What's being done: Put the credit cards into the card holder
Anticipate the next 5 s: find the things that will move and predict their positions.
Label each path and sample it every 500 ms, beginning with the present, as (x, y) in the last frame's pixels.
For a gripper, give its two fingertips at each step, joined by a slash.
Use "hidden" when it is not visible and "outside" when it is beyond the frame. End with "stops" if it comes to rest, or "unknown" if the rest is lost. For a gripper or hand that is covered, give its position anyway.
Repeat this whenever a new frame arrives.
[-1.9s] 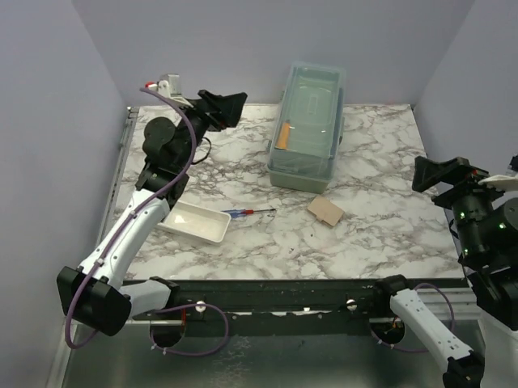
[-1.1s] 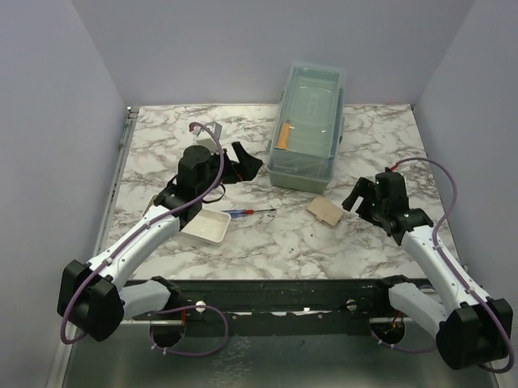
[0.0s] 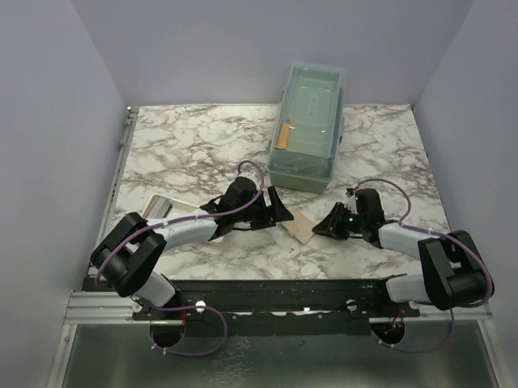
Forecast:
tan card holder: (299, 226) (298, 232) (280, 231) (282, 231) (284, 230) (284, 230) (284, 227) (284, 212) hidden hidden (288, 239)
robot's left gripper: (276, 223)/(293, 217) (261, 201)/(281, 199) (256, 191)/(278, 191) (257, 191)/(279, 192) (246, 223)/(265, 218) (260, 236)/(274, 230) (270, 233)/(274, 230) (273, 217)/(274, 217) (270, 223)/(271, 222) (255, 212)/(269, 204) (265, 218)/(275, 214)
robot's right gripper: (315, 229)/(317, 230) (315, 219)/(327, 224) (277, 234)/(297, 228) (282, 236)/(302, 226) (287, 219)/(295, 218) (287, 229)/(293, 230) (286, 230)/(293, 231) (276, 231)/(294, 224) (273, 226)/(282, 220) (284, 221)/(285, 221) (285, 236)/(291, 238)

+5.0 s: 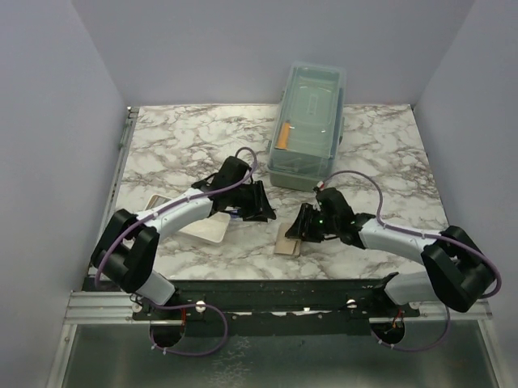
tan card holder: (288, 239) (290, 239) (291, 238) (291, 238) (296, 239) (304, 241) (307, 240) (308, 240) (306, 240) (304, 239) (294, 237)
robot's left gripper: (267, 219)/(275, 216) (277, 231)/(277, 231) (284, 234)/(284, 234) (286, 237)/(286, 237) (285, 237)/(285, 237) (281, 238)/(281, 238) (296, 231)/(296, 231) (300, 240)/(300, 240) (299, 240)/(299, 240) (298, 239)/(298, 239) (293, 227)/(297, 226)
robot's right gripper: (287, 234)/(296, 237) (291, 241)/(303, 242) (293, 239)/(304, 239) (289, 235)/(301, 235) (296, 233)/(298, 233) (311, 235)/(311, 235) (305, 228)/(307, 228) (310, 238)/(319, 240) (312, 240)/(315, 240) (314, 239)/(314, 239) (304, 232)/(304, 232)

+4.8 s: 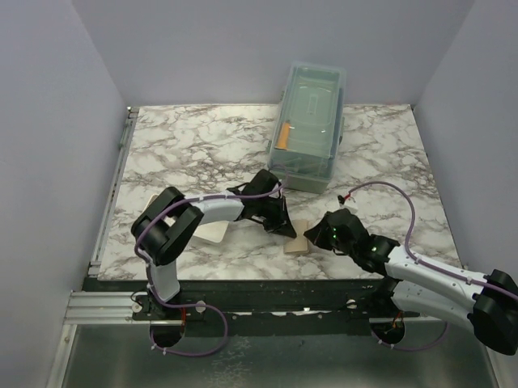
tan card holder: (296, 237) (290, 236) (289, 237) (291, 238) (291, 238) (291, 238) (291, 238) (289, 240) (285, 241) (280, 241) (277, 240)
robot's left gripper: (296, 236)/(296, 236) (283, 225)/(294, 223) (280, 227)/(287, 227) (280, 227)/(280, 227) (280, 227)/(280, 227) (280, 227)/(280, 227) (280, 227)/(280, 227) (278, 229)/(278, 229) (270, 229)/(273, 228) (257, 223)/(271, 219) (237, 204)/(258, 196)
robot's right gripper: (307, 233)/(307, 233) (299, 229)/(299, 229) (297, 228)/(297, 228) (310, 229)/(321, 231) (296, 232)/(307, 234) (296, 235)/(304, 238) (293, 235)/(303, 238) (280, 232)/(288, 235) (274, 235)/(280, 237) (268, 238)/(274, 239) (251, 229)/(258, 230)

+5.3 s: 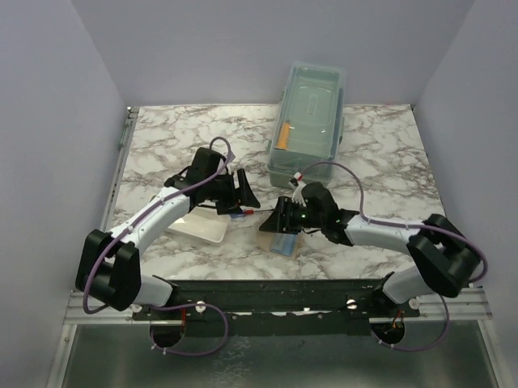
tan card holder: (278, 240) (277, 237) (276, 237) (282, 238) (287, 240) (287, 240) (287, 241) (288, 241) (290, 240) stops
robot's left gripper: (244, 211)/(260, 205) (259, 229)/(263, 228) (260, 234)/(260, 234) (266, 236)/(266, 236) (269, 237)/(270, 237) (266, 226)/(273, 224) (289, 230)/(289, 229) (291, 237)/(291, 237) (277, 239)/(277, 239) (282, 223)/(282, 223) (277, 220)/(277, 220)
robot's right gripper: (260, 228)/(269, 229) (282, 242)/(291, 245) (278, 240)/(287, 243) (276, 238)/(287, 241) (282, 240)/(287, 241) (285, 240)/(286, 240) (283, 239)/(283, 239) (283, 242)/(283, 242) (298, 243)/(298, 243) (300, 240)/(300, 240) (281, 235)/(281, 235)

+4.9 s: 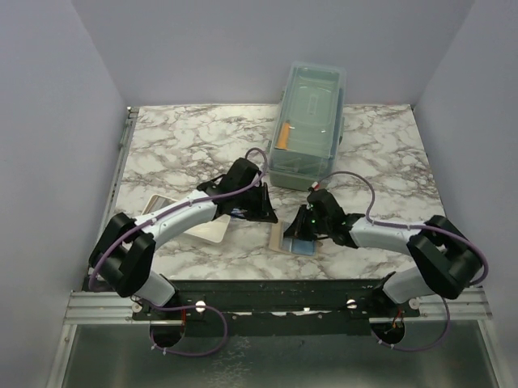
white rectangular tray: (187, 219) (187, 219) (187, 219) (187, 219) (187, 219) (187, 219) (187, 219) (189, 217) (191, 210) (194, 203) (194, 203)
robot's left gripper: (277, 221)/(277, 221) (282, 226)/(282, 226) (277, 232)/(277, 232) (277, 232)/(277, 232) (277, 217)/(277, 217) (201, 199)/(218, 190) (165, 208)/(190, 198) (210, 223)/(226, 205) (227, 195)/(240, 177) (196, 190)/(219, 176) (155, 206)/(176, 203)
robot's right gripper: (284, 235)/(285, 235) (280, 238)/(280, 238) (286, 233)/(287, 233) (295, 239)/(297, 240) (294, 233)/(299, 234) (290, 229)/(297, 230) (287, 231)/(296, 230) stops

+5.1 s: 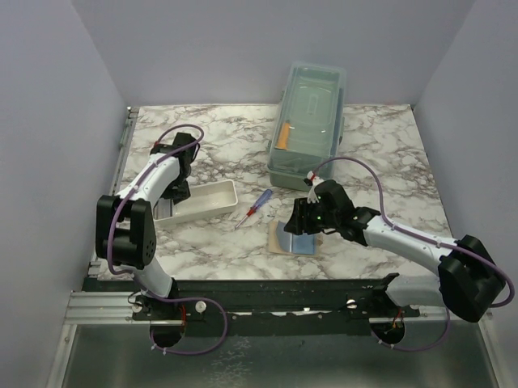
grey credit card with black stripe: (165, 208) (165, 208) (163, 208) (161, 208) hidden (260, 203) (281, 227) (287, 232) (286, 237) stops
robot's left gripper: (154, 206)/(173, 203) (157, 211)/(171, 209) (158, 210)/(162, 209) (159, 207)/(160, 207) (170, 188)/(170, 188) (246, 193)/(246, 193) (278, 229)/(278, 229) (283, 232)/(283, 232) (282, 238)/(282, 238) stops
robot's right gripper: (285, 228)/(295, 227) (285, 228)/(295, 226) (285, 228)/(294, 227) (285, 228)/(294, 227) (288, 230)/(298, 229) (300, 239)/(306, 240) stops

